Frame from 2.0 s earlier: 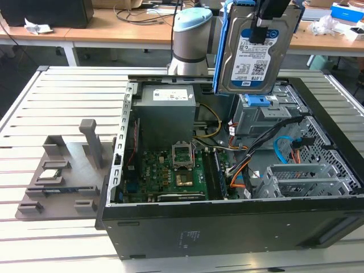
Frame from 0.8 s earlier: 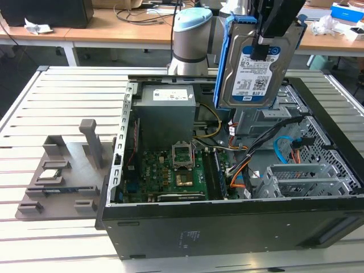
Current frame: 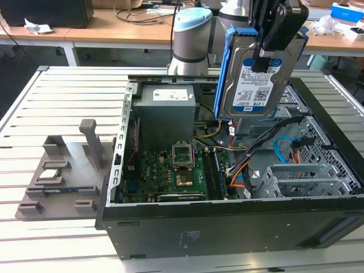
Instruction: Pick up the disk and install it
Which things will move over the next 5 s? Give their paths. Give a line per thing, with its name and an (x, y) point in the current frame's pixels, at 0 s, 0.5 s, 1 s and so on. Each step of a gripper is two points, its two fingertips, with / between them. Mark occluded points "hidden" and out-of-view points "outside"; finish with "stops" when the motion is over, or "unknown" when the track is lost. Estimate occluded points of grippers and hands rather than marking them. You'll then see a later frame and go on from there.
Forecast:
hard drive in blue caddy: (259, 73) (260, 81) (260, 89) (261, 97) (264, 104) (266, 111) (267, 114) (269, 117) (271, 121) (273, 127) (275, 131)
black two-finger gripper: (259, 72)/(259, 66) (260, 80)/(259, 74) (261, 89)/(260, 83) (262, 97)/(260, 91) (264, 105)/(263, 98) (267, 112)/(266, 105) (269, 116)/(268, 109) (271, 119)/(270, 113) (274, 124)/(272, 118) (276, 131)/(275, 123) (279, 136)/(277, 129)

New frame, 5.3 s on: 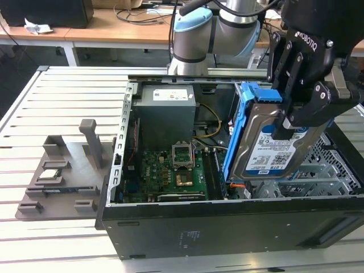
hard drive in blue caddy: (277, 134) (284, 133) (294, 132) (308, 131) (322, 130) (329, 129) (331, 129) (331, 129) (329, 132) (324, 138) (319, 144)
black two-finger gripper: (281, 139)/(279, 132) (290, 138)/(287, 130) (302, 136)/(299, 129) (317, 135)/(314, 128) (333, 135)/(329, 127) (341, 134)/(337, 127) (344, 134)/(340, 127) (344, 134)/(340, 127) (341, 137)/(338, 129) (336, 142)/(332, 135) (331, 148)/(327, 141)

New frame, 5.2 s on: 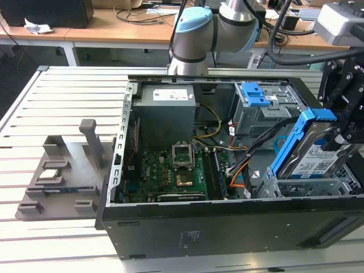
hard drive in blue caddy: (317, 147) (314, 151) (311, 155) (308, 159) (302, 169) (292, 186) stops
black two-finger gripper: (329, 151)/(325, 143) (326, 155)/(322, 147) (322, 159)/(319, 151) (319, 163)/(316, 155) (318, 165)/(313, 154) (318, 165)/(309, 148) (316, 162)/(311, 152) (316, 160)/(313, 153) (317, 159)/(314, 153) (318, 158)/(316, 153) (314, 153)/(312, 149)

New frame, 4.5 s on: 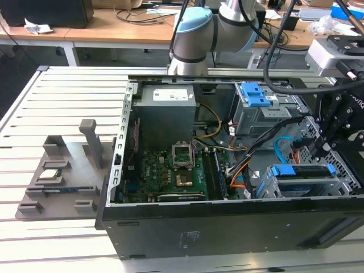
power cable with black connector: (301, 148) (301, 148) (301, 148) (301, 148) (301, 148) (301, 148) (301, 148) (301, 148) (303, 150) (307, 155) (308, 157)
black two-finger gripper: (318, 158)/(316, 153) (314, 153)/(312, 149) (311, 149)/(309, 145) (307, 145)/(305, 142) (308, 146)/(305, 141) (309, 146)/(305, 140) (310, 147)/(304, 139) (308, 146)/(306, 143) (310, 150)/(308, 147) (316, 161)/(313, 157) (317, 164)/(315, 160)

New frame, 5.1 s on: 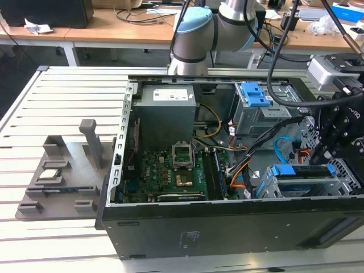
black two-finger gripper: (317, 164)/(315, 160) (317, 166)/(315, 162) (317, 168)/(315, 164) (317, 168)/(315, 164) (317, 170)/(314, 166) (317, 169)/(315, 165) (323, 159)/(320, 155) (326, 155)/(322, 149) (327, 154)/(321, 145) (328, 153)/(321, 142) (329, 152)/(320, 139)

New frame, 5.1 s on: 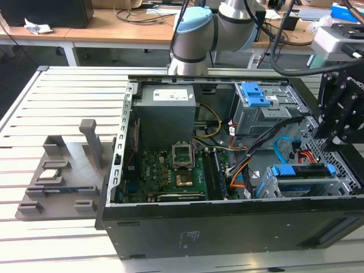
blue SATA cable: (286, 148) (286, 148) (286, 148) (286, 148) (287, 148) (289, 150) (291, 151) (294, 153) stops
black two-finger gripper: (329, 151)/(320, 138) (307, 149)/(300, 136) (301, 151)/(294, 138) (298, 151)/(293, 141) (296, 149)/(294, 145) (299, 154)/(297, 150) (302, 159)/(300, 155) (305, 164)/(303, 160) (306, 168)/(304, 163) stops

